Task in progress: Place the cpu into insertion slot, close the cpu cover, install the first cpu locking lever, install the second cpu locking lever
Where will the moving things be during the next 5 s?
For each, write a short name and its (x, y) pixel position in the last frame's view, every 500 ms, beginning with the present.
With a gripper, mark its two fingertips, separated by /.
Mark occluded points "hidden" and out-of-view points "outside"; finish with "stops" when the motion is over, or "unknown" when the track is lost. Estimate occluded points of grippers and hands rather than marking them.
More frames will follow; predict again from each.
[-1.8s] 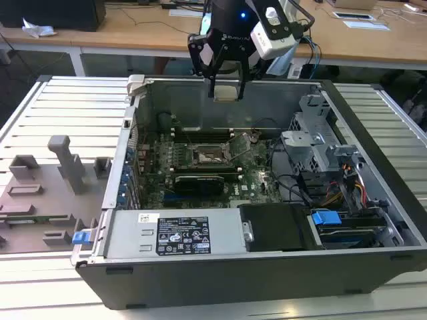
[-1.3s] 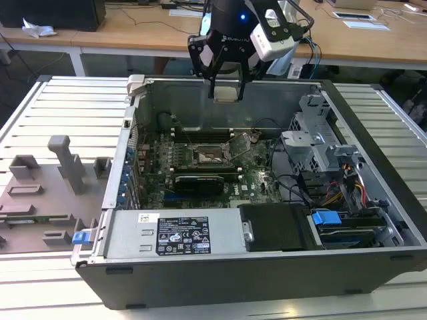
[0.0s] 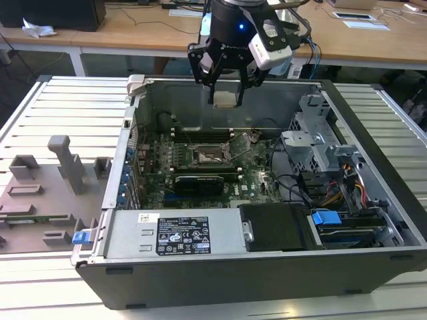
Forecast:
silver CPU chip: (225, 100) (224, 101) (224, 103) (224, 105) (224, 109) (223, 112) (223, 115) (222, 119) (221, 122) (221, 125) (220, 128)
gripper: (236, 103)/(213, 102) (236, 106)/(212, 105) (236, 107)/(212, 106) (236, 109)/(212, 108) (235, 111)/(212, 110) (235, 115)/(212, 114) (234, 118)/(211, 117) (234, 122)/(211, 121) (233, 126)/(211, 126) (231, 129)/(210, 128) (230, 130)/(209, 129)

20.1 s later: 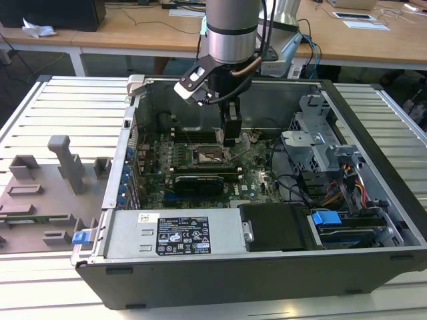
silver CPU chip: (225, 137) (225, 137) (220, 137) (213, 137) (213, 135) (212, 134) (211, 132) (211, 132) (211, 134) (210, 136) (210, 138)
gripper: (229, 146)/(226, 132) (227, 147)/(225, 132) (226, 147)/(223, 132) (215, 147)/(214, 132) (214, 145)/(212, 131) (213, 139)/(212, 125) (212, 139)/(211, 126) (212, 142)/(210, 128) (212, 143)/(210, 129) (212, 145)/(210, 131) (211, 147)/(210, 133)

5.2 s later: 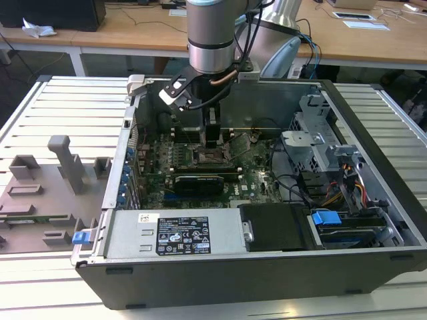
silver CPU chip: (210, 139) (210, 140) (210, 141) (210, 143) (210, 145) (209, 148) (209, 149) (209, 151) stops
gripper: (211, 148)/(210, 134) (211, 149)/(210, 136) (211, 150)/(210, 136) (211, 151)/(210, 137) (211, 154)/(209, 140) (211, 158)/(209, 144) (211, 160)/(209, 147) stops

